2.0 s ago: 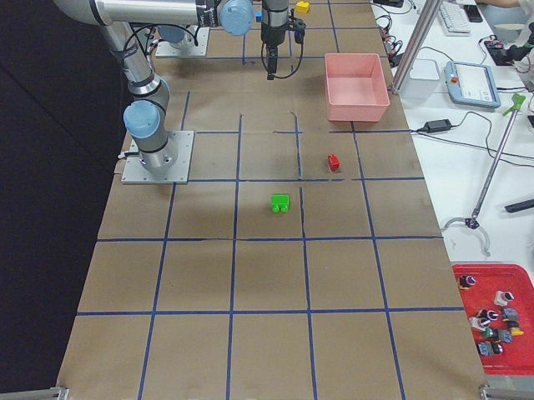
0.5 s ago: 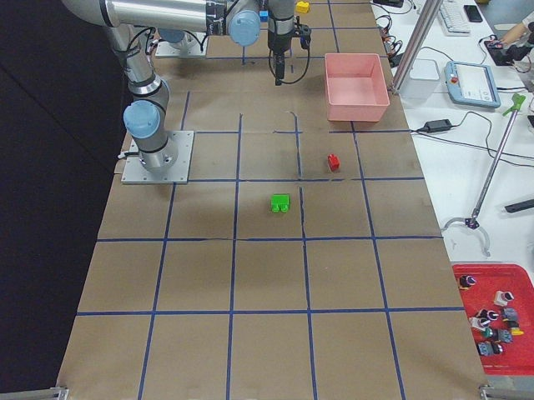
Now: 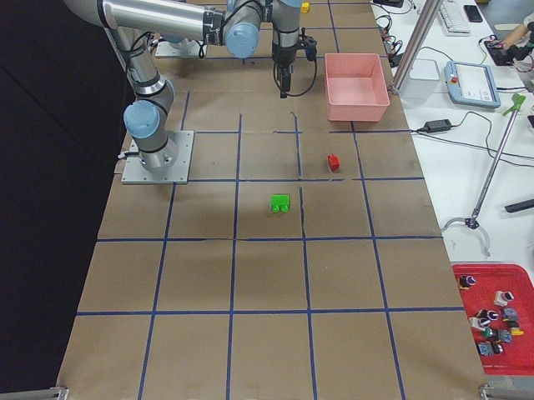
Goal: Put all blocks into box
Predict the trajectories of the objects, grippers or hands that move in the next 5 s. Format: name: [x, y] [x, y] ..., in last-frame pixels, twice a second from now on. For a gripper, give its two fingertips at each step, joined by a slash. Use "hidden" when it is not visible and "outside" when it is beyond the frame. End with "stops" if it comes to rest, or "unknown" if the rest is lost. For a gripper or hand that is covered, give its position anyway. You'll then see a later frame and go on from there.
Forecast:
green block: [280, 202] [280, 202] [280, 202] [280, 202] [280, 202] [280, 202] [282, 201] [288, 196] [314, 161] [341, 104] [358, 76]
robot's left gripper: outside outside outside outside/[271, 3] [270, 10]/[272, 17] [269, 15]/[271, 23] [269, 17]/[270, 23] [271, 16]/[272, 21] outside outside outside
robot's right gripper: [282, 95]/[285, 113] [287, 128]/[290, 148] [294, 164]/[295, 184] [294, 186]/[295, 206] [286, 193]/[286, 213] [282, 194]/[282, 215] [280, 197]/[281, 213] [284, 197]/[285, 210] [313, 161]/[316, 174] [343, 98]/[347, 110] [360, 71]/[362, 83]

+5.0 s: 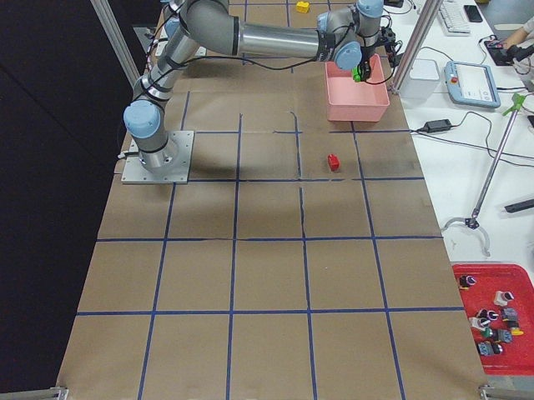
green block: [360, 74] [360, 82] [361, 90] stops
robot's left gripper: outside [337, 10]/[340, 15] [342, 30]/[346, 36] [346, 55]/[351, 62] [351, 69]/[357, 76] [352, 43]/[359, 52] [336, 1]/[338, 10] outside outside outside [310, 2]/[304, 7]
robot's right gripper: [361, 70]/[363, 82] [363, 66]/[366, 80] [363, 72]/[368, 89] [353, 98]/[359, 115] [339, 125]/[341, 143] [340, 140]/[331, 156] [347, 151]/[331, 163] [346, 156]/[329, 167] [343, 159]/[325, 169] [341, 160]/[326, 169] [339, 160]/[332, 164]

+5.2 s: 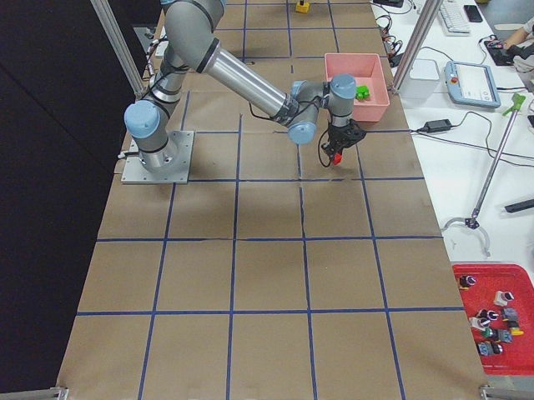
red block: [336, 156] [351, 111] [362, 76] [365, 69] [364, 78] [363, 83] stops
yellow block: [302, 7] [302, 7] [302, 7] hidden hidden hidden [335, 1] [341, 31] [346, 69] [341, 72] [337, 74]
robot's left gripper: [309, 5]/[303, 10] [308, 8]/[301, 13] [307, 10]/[302, 14] [309, 7]/[304, 11] outside outside [336, 1]/[339, 7] [345, 44]/[351, 50] [348, 70]/[354, 76] [347, 56]/[356, 65] [331, 18]/[336, 27]
robot's right gripper: [340, 152]/[333, 156] [353, 113]/[347, 118] [366, 68]/[363, 75] [368, 61]/[365, 70] [365, 56]/[359, 74] [332, 58]/[332, 75] [286, 59]/[286, 76] [264, 53]/[265, 70] [263, 59]/[264, 74] [263, 54]/[263, 71] [269, 51]/[270, 68]

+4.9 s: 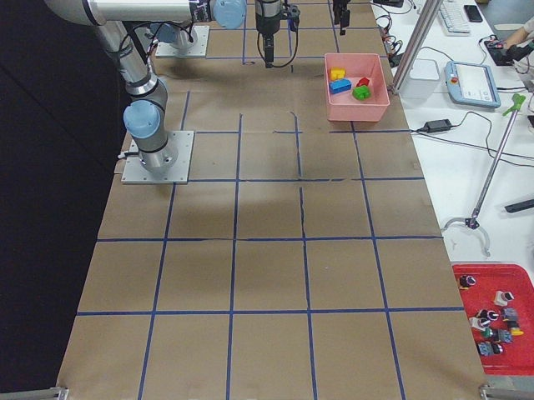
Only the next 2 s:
robot's left gripper: [338, 28]/[344, 38] outside/[306, 7] outside stops

